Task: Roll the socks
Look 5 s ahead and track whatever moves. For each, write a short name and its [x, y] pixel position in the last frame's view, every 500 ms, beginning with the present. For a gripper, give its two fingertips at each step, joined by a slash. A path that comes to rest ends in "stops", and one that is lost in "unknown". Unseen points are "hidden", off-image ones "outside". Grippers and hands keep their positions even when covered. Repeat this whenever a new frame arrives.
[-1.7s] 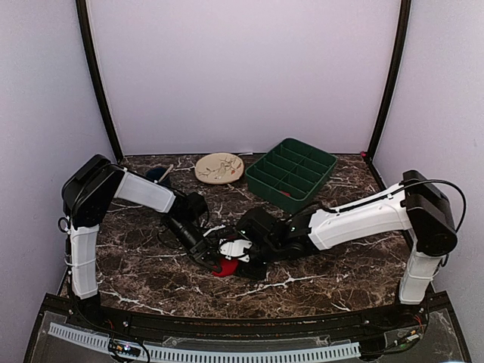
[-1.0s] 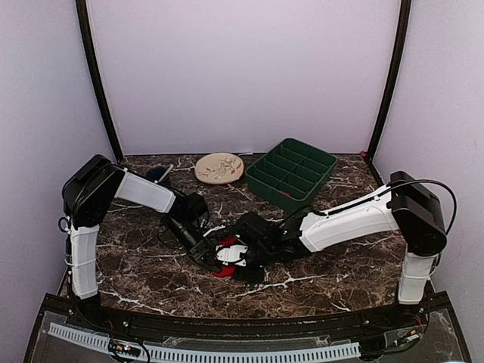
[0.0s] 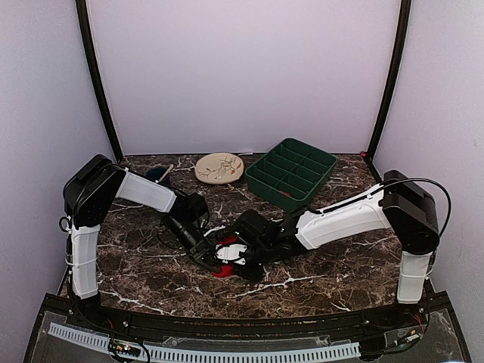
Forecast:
robot's left gripper: [218, 272]/[219, 272] [216, 263]/[218, 264] [206, 257]/[209, 259] [198, 243]/[202, 245] [198, 237]/[203, 241] [199, 235]/[204, 240] [207, 248]/[211, 256] [214, 257]/[215, 268] [219, 261]/[219, 272] [223, 263]/[223, 274] [226, 269]/[226, 274]

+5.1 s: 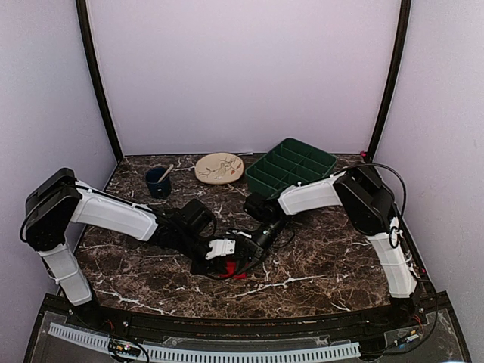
robot's left gripper: [226, 269]/[226, 273] [226, 271]/[226, 274] [227, 272]/[226, 275] [230, 274]/[230, 275] [230, 276]/[229, 277] [230, 276]/[230, 277] [229, 276]/[229, 277] [228, 273]/[229, 275] [222, 261]/[224, 265] [213, 246]/[216, 251] [210, 238]/[213, 246]
robot's right gripper: [237, 274]/[239, 274] [243, 270]/[246, 270] [252, 261]/[256, 260] [260, 263]/[265, 256] [249, 276]/[254, 262] [244, 282]/[248, 266] [242, 280]/[243, 271] [242, 278]/[243, 275] [242, 275]/[242, 273] [244, 272]/[245, 271] [246, 271]/[246, 270]

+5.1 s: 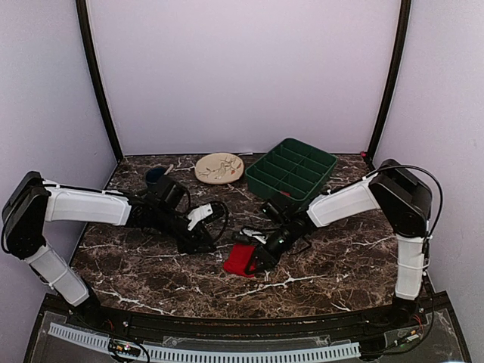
red socks: [240, 260] [243, 265] [244, 266] [245, 269] [247, 270] [247, 271] [246, 273] stops
robot's left gripper: [212, 241]/[215, 250] [224, 257]/[223, 268] [232, 265]/[230, 277] [236, 267]/[234, 278] [238, 273]/[237, 278] [235, 269]/[234, 274] [235, 275]/[234, 278] [236, 278]/[235, 281] stops
robot's right gripper: [246, 273]/[247, 272] [249, 276]/[250, 276] [249, 277]/[249, 277] [250, 277]/[250, 277] [251, 279]/[253, 278] [260, 274]/[263, 272] [270, 264]/[274, 260] [266, 282]/[272, 270] [253, 290]/[258, 275] [250, 289]/[253, 277] [250, 285]/[251, 283]

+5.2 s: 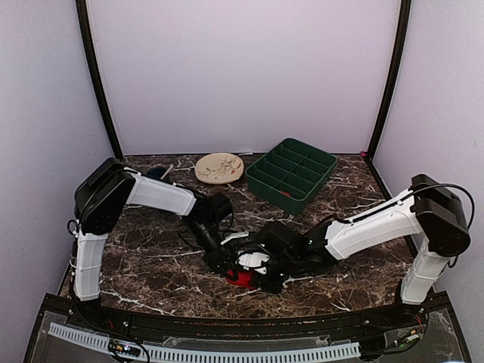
red socks: [244, 273] [247, 269] [249, 270] [250, 271] [250, 274] [250, 276] stops
robot's left gripper: [235, 275]/[235, 279] [231, 261]/[232, 266] [227, 254]/[228, 261] [227, 252]/[226, 262] [237, 262]/[234, 275] [244, 268]/[240, 281] [247, 272]/[243, 284] [246, 278]/[242, 290] [247, 280]/[245, 286] stops
robot's right gripper: [251, 284]/[251, 282] [254, 278]/[255, 277] [257, 279]/[258, 278] [258, 280]/[259, 280] [259, 283]/[259, 283] [260, 285]/[260, 285] [260, 285]/[260, 285] [260, 285]/[260, 285] [260, 285]/[261, 285] [262, 285]/[264, 284] [269, 279]/[272, 278]

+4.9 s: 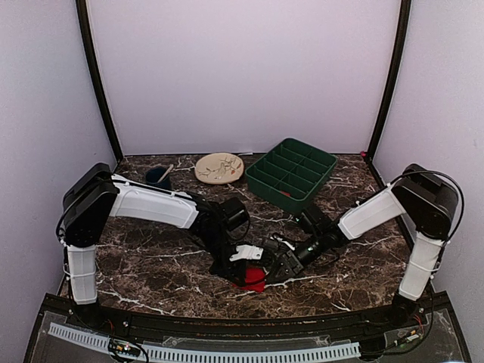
red socks: [251, 278] [248, 278] [246, 278] [245, 279] [244, 279] [242, 278] [240, 277] [238, 276] [237, 273] stops
robot's left gripper: [243, 282]/[242, 285] [241, 279]/[240, 281] [240, 281]/[240, 283] [239, 280]/[239, 282] [239, 280]/[238, 281] [238, 280]/[238, 281] [237, 280]/[237, 281] [235, 278]/[235, 279] [231, 271]/[232, 274] [223, 259]/[225, 265] [212, 243]/[217, 252]
robot's right gripper: [269, 280]/[271, 279] [276, 268]/[281, 264] [272, 284]/[278, 274] [257, 287]/[262, 274] [250, 290]/[254, 276] [250, 289]/[253, 277] [249, 280]/[250, 277] [248, 279]/[249, 277] stops

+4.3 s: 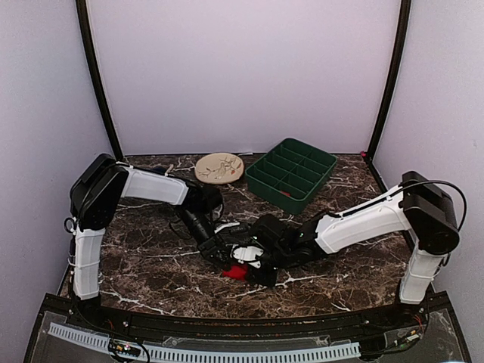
robot's left gripper: [226, 264]/[228, 269] [216, 247]/[221, 256] [209, 240]/[213, 253] [218, 245]/[220, 262] [227, 262]/[226, 280] [231, 266]/[229, 284] [234, 268]/[231, 282] [238, 270]/[235, 285] [239, 276]/[237, 284] [239, 274]/[237, 282] [229, 265]/[229, 272]
robot's right gripper: [246, 278]/[247, 276] [246, 278]/[246, 276] [244, 277]/[245, 275] [245, 277]/[246, 276] [244, 279]/[245, 277] [243, 280]/[244, 279] [243, 281]/[243, 280] [242, 282]/[243, 281] [243, 282]/[246, 280] [252, 283]/[256, 281] [256, 268]/[261, 265]

